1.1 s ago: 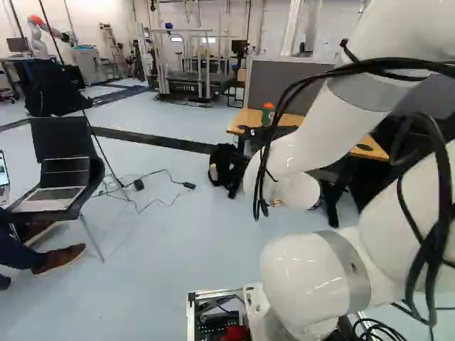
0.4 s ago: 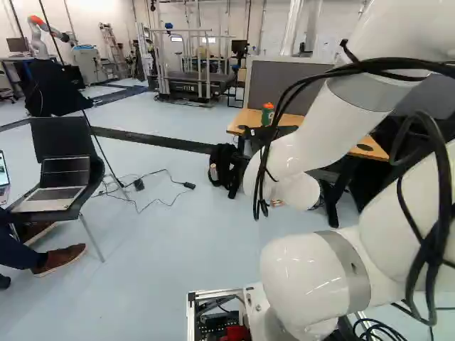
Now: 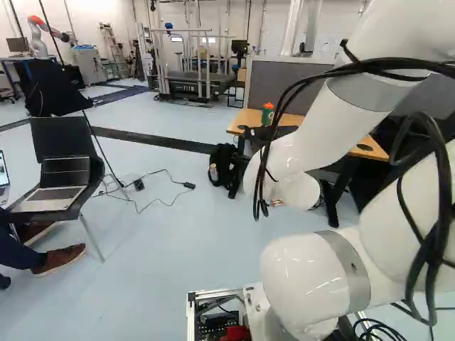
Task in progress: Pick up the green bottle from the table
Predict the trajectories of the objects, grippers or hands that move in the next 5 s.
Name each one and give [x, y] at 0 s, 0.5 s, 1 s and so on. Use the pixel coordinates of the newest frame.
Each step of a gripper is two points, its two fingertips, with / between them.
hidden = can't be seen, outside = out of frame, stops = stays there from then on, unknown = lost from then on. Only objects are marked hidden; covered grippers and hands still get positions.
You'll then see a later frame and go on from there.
green bottle with orange cap: [267, 117] [263, 119] [258, 123] [253, 127] [248, 131] [250, 138] [250, 140] hidden hidden hidden [250, 140]
robot's right gripper: [235, 154]/[266, 153] [235, 154]/[266, 153] [235, 154]/[266, 153] [235, 154]/[266, 153] [235, 154]/[266, 153] [235, 154]/[266, 153] [234, 150]/[264, 149] [235, 144]/[263, 143] [236, 140]/[263, 139] [238, 139]/[264, 140] [239, 135]/[263, 136]

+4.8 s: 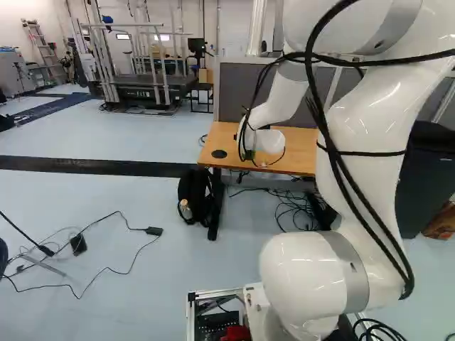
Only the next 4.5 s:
green bottle with orange cap: [250, 140] [250, 140] [251, 136] [253, 131] [255, 126] [258, 123] hidden hidden [259, 138] [257, 147]
robot's right gripper: [239, 137]/[263, 138] [246, 134]/[255, 135] [251, 132]/[251, 132] [251, 125]/[252, 125] [253, 120]/[254, 120] [257, 116]/[257, 116] [261, 114]/[261, 114] [263, 116]/[263, 116] [259, 123]/[260, 123] [254, 138]/[254, 138]

